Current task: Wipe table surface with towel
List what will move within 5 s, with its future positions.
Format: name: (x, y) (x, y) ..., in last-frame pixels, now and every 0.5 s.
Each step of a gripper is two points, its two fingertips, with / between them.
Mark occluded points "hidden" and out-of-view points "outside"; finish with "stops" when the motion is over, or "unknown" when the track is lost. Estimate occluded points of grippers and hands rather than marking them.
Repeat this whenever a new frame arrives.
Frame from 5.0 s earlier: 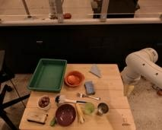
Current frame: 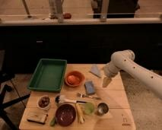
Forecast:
robot's right gripper: (103, 86)/(101, 71) (102, 86)/(99, 71) (100, 85)/(98, 70) (98, 83)/(97, 69) (97, 82)/(97, 68) (97, 81)/(97, 67) (97, 80)/(97, 67) (97, 80)/(97, 67) stops

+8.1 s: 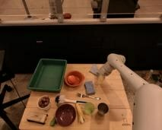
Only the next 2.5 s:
robot's right gripper: (97, 84)/(98, 72) (96, 81)/(96, 70) (95, 79)/(96, 68) (94, 78)/(98, 68) (94, 78)/(99, 67) (95, 77)/(100, 67)

